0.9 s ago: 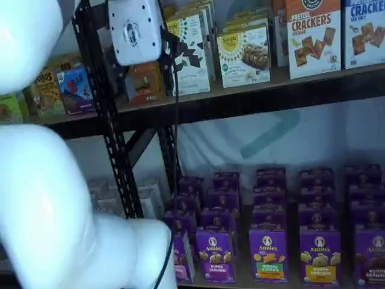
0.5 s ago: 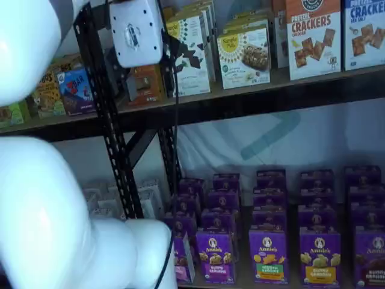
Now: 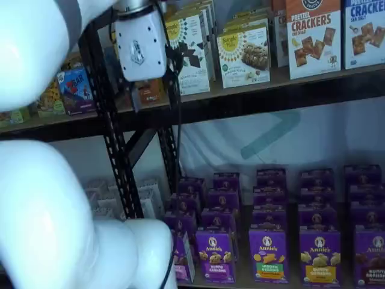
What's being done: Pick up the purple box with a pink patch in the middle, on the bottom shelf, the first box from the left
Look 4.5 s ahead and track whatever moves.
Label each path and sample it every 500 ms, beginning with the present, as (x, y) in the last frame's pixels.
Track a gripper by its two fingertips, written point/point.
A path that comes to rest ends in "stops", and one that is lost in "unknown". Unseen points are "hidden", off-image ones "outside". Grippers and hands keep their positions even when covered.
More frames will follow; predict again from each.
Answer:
gripper: (138, 107)/(172, 103) (143, 124)/(175, 122) (148, 147)/(178, 147) (155, 171)/(183, 170) (160, 192)/(186, 192) (160, 210)/(186, 211) (158, 228)/(182, 229) (160, 237)/(184, 239) (164, 244)/(187, 246) (168, 242)/(191, 244)

